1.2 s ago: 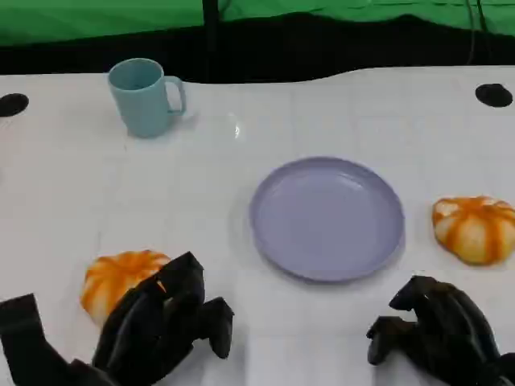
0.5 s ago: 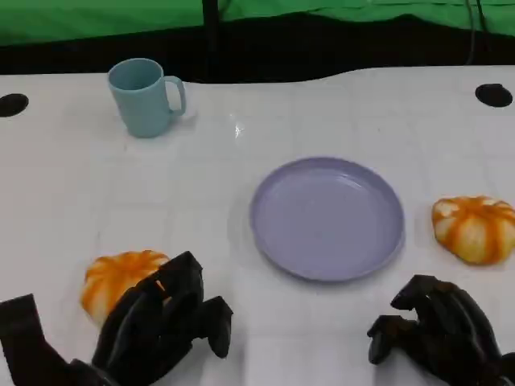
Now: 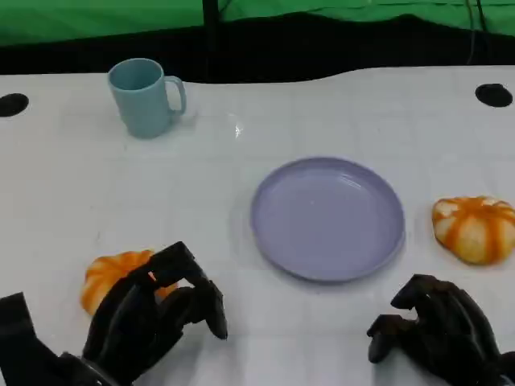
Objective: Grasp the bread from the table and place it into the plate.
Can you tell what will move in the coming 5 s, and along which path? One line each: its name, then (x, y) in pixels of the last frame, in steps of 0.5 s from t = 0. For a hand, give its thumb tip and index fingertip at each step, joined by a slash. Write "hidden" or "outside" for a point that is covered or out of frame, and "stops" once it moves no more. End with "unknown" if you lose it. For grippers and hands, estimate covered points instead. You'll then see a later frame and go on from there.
orange striped bread bun: (129, 291) (129, 291) (129, 291) (129, 291) (129, 291) (129, 290) (132, 287) (134, 279) (140, 262) (158, 233) (207, 200)
left black robot hand: (223, 337)/(220, 299) (201, 315)/(209, 253) (179, 293)/(199, 207) (154, 315)/(177, 221) (135, 330)/(164, 241) (130, 327)/(164, 255) (138, 316)/(165, 255) (149, 302)/(164, 252) (160, 285)/(168, 238) (183, 255)/(187, 208) (233, 225)/(238, 177)

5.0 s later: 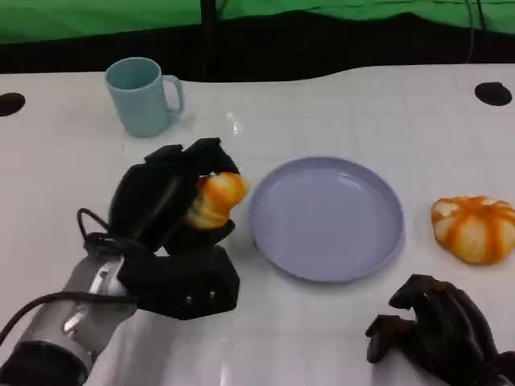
orange striped bread bun: (207, 200) (256, 190) (300, 182) (317, 195) (320, 213) stops
left black robot hand: (233, 225)/(238, 177) (277, 216)/(287, 168) (317, 210)/(330, 161) (328, 222)/(346, 171) (324, 237)/(348, 181) (314, 237)/(337, 168) (304, 237)/(326, 154) (284, 253)/(301, 177) (257, 278)/(265, 225) (238, 309)/(234, 267) (232, 346)/(209, 301)

